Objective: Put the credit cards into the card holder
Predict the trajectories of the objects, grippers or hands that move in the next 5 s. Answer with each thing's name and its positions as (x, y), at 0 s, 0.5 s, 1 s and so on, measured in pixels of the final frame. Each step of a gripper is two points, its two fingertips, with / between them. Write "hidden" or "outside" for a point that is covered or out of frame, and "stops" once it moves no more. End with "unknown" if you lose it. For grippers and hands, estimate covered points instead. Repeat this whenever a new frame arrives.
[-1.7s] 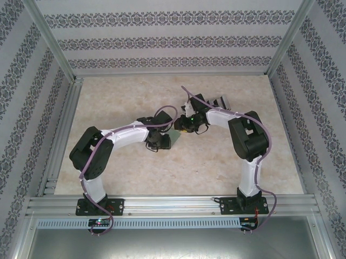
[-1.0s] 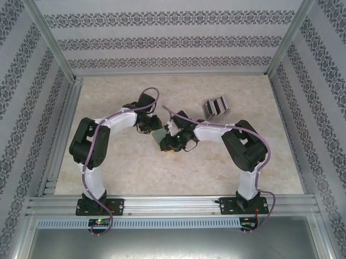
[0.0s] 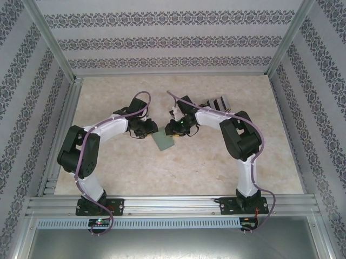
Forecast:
robot's left gripper: (153, 133)/(157, 131) (153, 135)/(155, 134) (152, 137)/(153, 137) (152, 137)/(153, 137) (151, 139)/(152, 139) (153, 133)/(156, 132) (160, 136)/(163, 135) stops
robot's right gripper: (167, 135)/(171, 135) (166, 137)/(171, 138) (168, 136)/(172, 136) (168, 138)/(169, 137) (178, 135)/(178, 135) (175, 133)/(176, 134) (172, 131)/(172, 132) (175, 133)/(176, 134) (171, 122)/(177, 123) (171, 134)/(176, 133) (175, 134)/(176, 134)

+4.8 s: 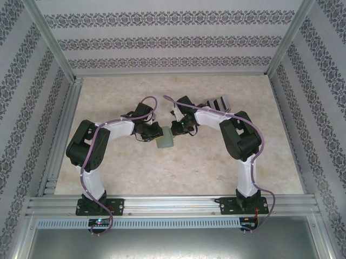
robot's left gripper: (160, 136)/(162, 136) (161, 136)/(162, 135) (158, 135)/(162, 133) (145, 128)/(149, 126) (143, 134)/(147, 131) (144, 134)/(148, 132) (146, 136)/(149, 133) (147, 137)/(150, 135) (150, 140)/(153, 138) (154, 142)/(158, 140) (155, 142)/(159, 140)
robot's right gripper: (174, 133)/(176, 133) (171, 131)/(173, 130) (169, 126)/(175, 125) (166, 132)/(172, 130) (166, 132)/(172, 130) (164, 132)/(170, 130) (167, 133)/(171, 131) (170, 134)/(170, 133) (170, 134)/(170, 134) (167, 134)/(168, 134) (164, 135)/(165, 135)

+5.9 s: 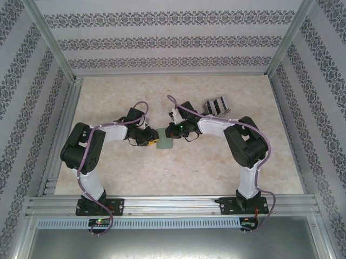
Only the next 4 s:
robot's left gripper: (156, 141)/(159, 139) (156, 141)/(159, 139) (156, 141)/(159, 139) (156, 141)/(159, 139) (156, 138)/(159, 136) (138, 121)/(143, 119) (97, 126)/(111, 118) (84, 138)/(101, 129) (99, 127)/(117, 125)
robot's right gripper: (166, 136)/(166, 136) (166, 137)/(167, 137) (166, 137)/(167, 137) (166, 137)/(166, 137) (164, 135)/(168, 136) (179, 117)/(187, 115) (227, 113)/(243, 115) (239, 117)/(258, 122) (227, 121)/(245, 122)

